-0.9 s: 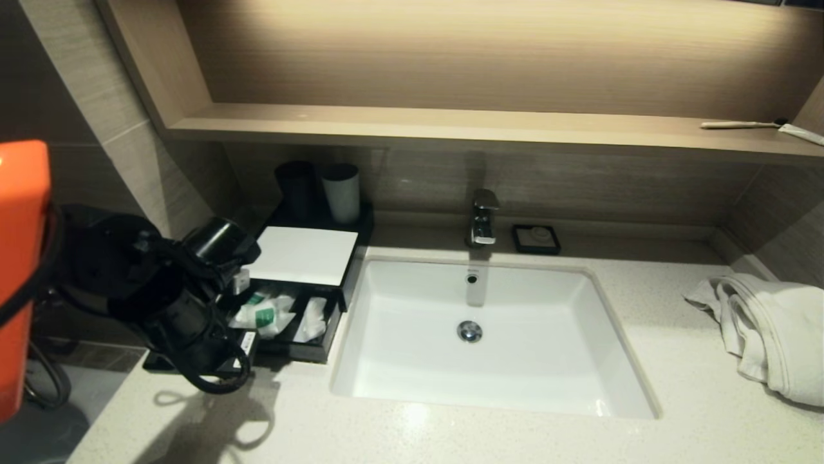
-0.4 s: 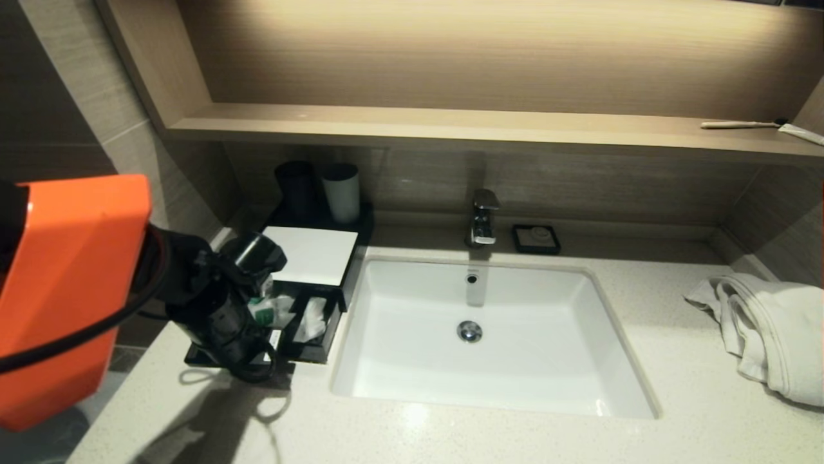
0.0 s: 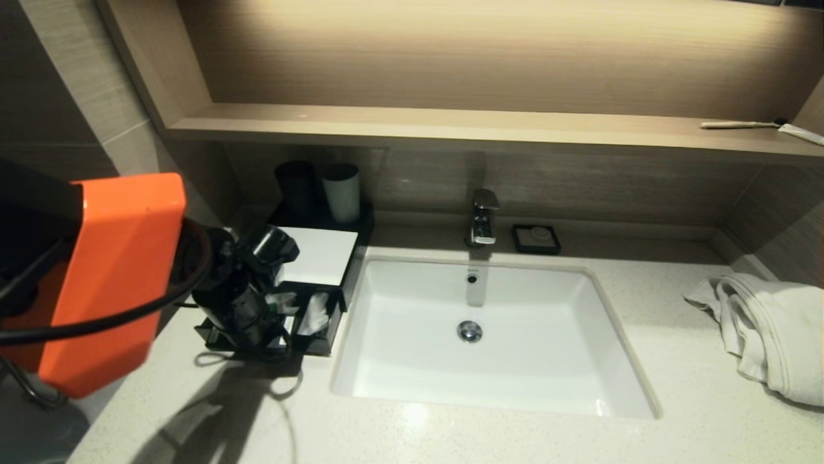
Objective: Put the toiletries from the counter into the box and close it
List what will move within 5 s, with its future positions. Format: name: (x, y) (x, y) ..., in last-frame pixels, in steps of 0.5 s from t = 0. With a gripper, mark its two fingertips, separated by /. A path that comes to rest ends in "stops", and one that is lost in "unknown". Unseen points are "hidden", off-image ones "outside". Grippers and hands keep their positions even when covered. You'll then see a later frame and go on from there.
black toiletry box drawer: (276, 314) (282, 297) (288, 286) (293, 275) stops
robot's left gripper: (263, 354)/(265, 354) (264, 333)/(266, 333) (271, 316)/(273, 316) (276, 308)/(278, 308) (274, 303)/(275, 303) (218, 334)/(220, 334) (114, 362)/(116, 362) (19, 411)/(22, 411) outside outside outside

